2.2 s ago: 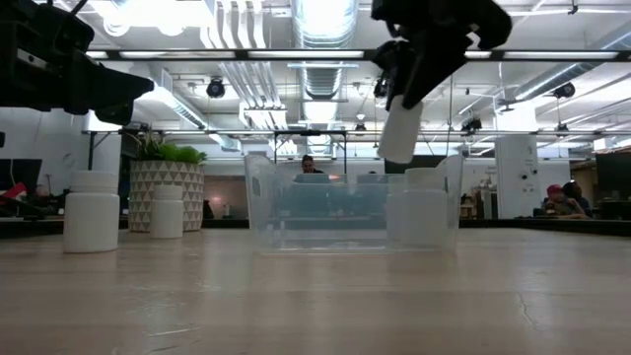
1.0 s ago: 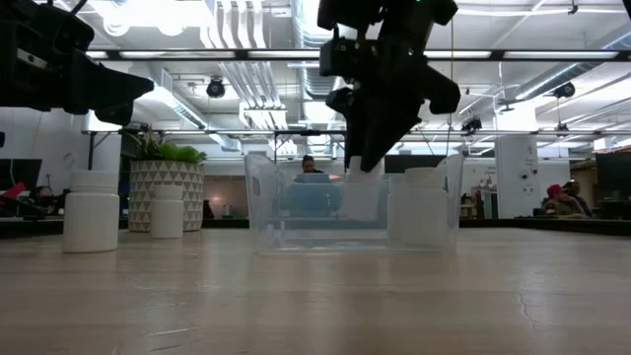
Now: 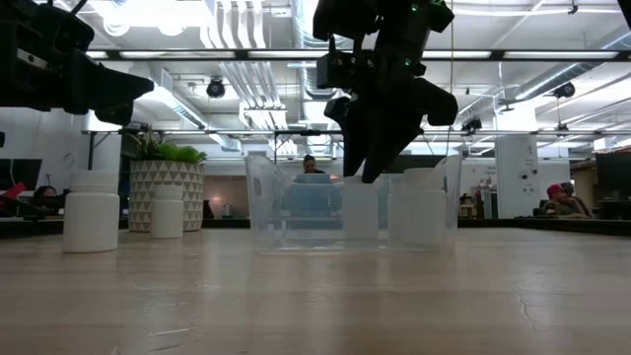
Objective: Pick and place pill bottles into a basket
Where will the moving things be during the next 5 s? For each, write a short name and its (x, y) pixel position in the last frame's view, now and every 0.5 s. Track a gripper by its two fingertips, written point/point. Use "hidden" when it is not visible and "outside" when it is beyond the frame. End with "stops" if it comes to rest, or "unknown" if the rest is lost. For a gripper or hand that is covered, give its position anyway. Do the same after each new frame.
robot's right gripper: (366, 180)/(349, 177) (338, 117)/(327, 120) (322, 76)/(311, 84) (339, 66)/(328, 73) outside/(415, 1) outside outside outside outside (532, 7)/(525, 11) (508, 75)/(503, 77)

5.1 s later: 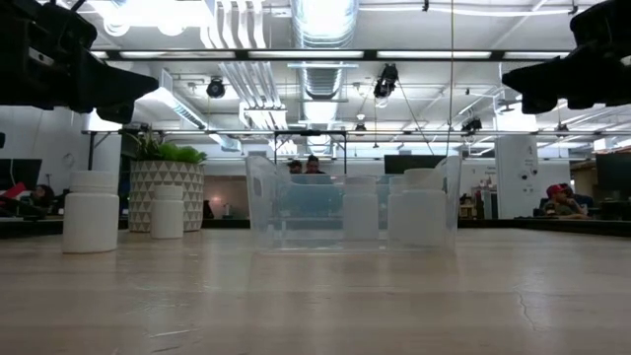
robot's left gripper: (154, 93)/(154, 93) (154, 93)/(154, 93) (141, 31)/(141, 31) outside outside outside outside outside outside outside outside

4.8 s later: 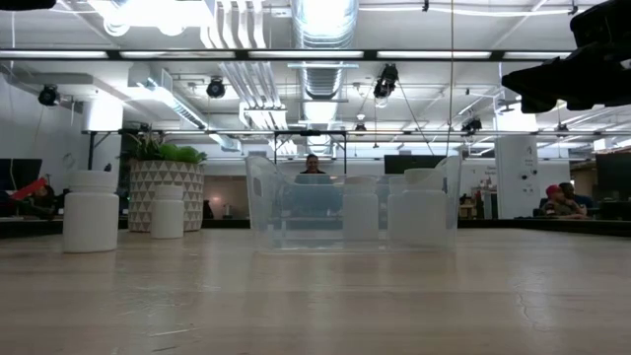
large white pill bottle: hidden hidden hidden hidden hidden hidden hidden hidden hidden (173, 108) (294, 91)
robot's left gripper: outside outside outside outside outside outside outside outside (3, 133)/outside (199, 74)/(180, 50) (305, 57)/(298, 39)

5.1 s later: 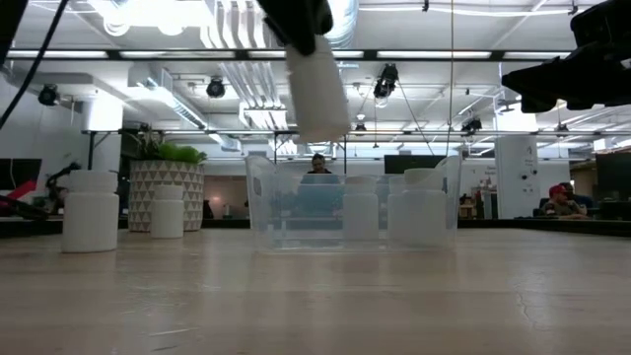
large white pill bottle: (317, 89) (360, 121) (366, 153) (371, 176) (355, 185) (357, 197) (364, 199) (368, 201) (370, 202) stops
robot's left gripper: (322, 57)/(316, 40) (359, 85)/(360, 81) (365, 114)/(367, 112) (378, 132)/(383, 132) (359, 142)/(362, 141) (360, 158)/(363, 158) (368, 158)/(372, 158) (372, 158)/(376, 158) (388, 151)/(395, 149) (386, 152)/(393, 151) (379, 154)/(386, 154)

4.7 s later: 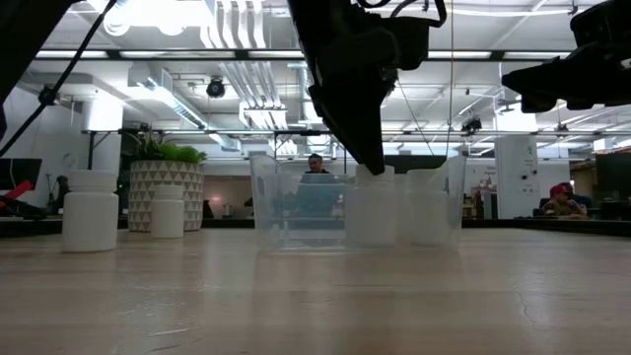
white pill bottle: (92, 212) (92, 212) (92, 212) (92, 212) (92, 212) (92, 212) (92, 212) (92, 212) (92, 212) (112, 197) (159, 160)
robot's left gripper: (381, 154)/(388, 153) (379, 154)/(387, 154) (377, 155)/(386, 154) (352, 107)/(353, 100) (258, 86)/(236, 79) (169, 119)/(133, 117) (142, 120)/(101, 112) (146, 141)/(108, 139) (130, 179)/(93, 184) (126, 186)/(91, 191) (134, 164)/(110, 164)

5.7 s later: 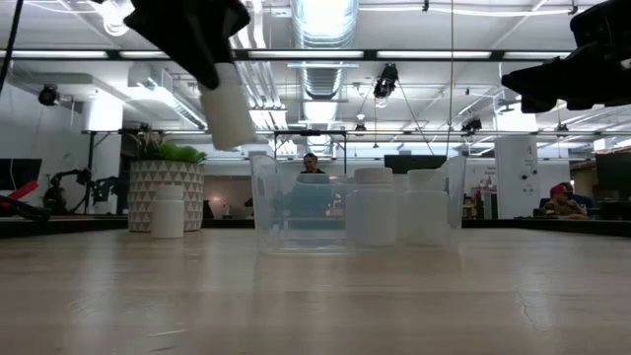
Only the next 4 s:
white pill bottle: (226, 107) (270, 122) (293, 161) (303, 188) (305, 192) (306, 195) (304, 200) (301, 205) (300, 207)
robot's left gripper: (238, 75)/(224, 73) (282, 81)/(273, 82) (313, 120)/(306, 125) (319, 154)/(312, 162) (325, 154)/(319, 162) (323, 158)/(319, 164) (316, 165)/(313, 171) stops

